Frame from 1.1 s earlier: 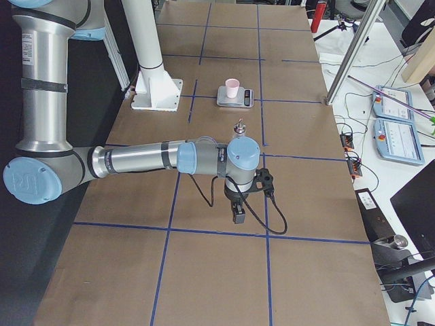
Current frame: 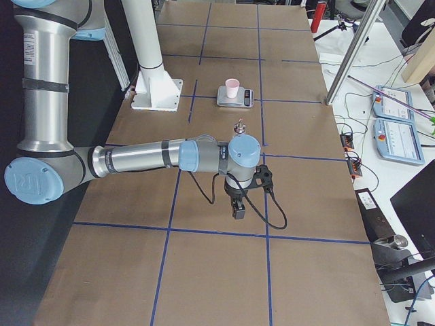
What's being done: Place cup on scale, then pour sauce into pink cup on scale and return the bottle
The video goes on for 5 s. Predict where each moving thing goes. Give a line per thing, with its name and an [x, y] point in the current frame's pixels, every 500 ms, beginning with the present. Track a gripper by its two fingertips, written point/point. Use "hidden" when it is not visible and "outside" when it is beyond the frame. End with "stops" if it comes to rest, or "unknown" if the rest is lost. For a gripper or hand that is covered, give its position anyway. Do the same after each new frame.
robot's right gripper: [231, 191]/[236, 213] [235, 192]/[241, 213] [236, 191]/[243, 213] [238, 187]/[245, 209] [238, 186]/[245, 207] stops

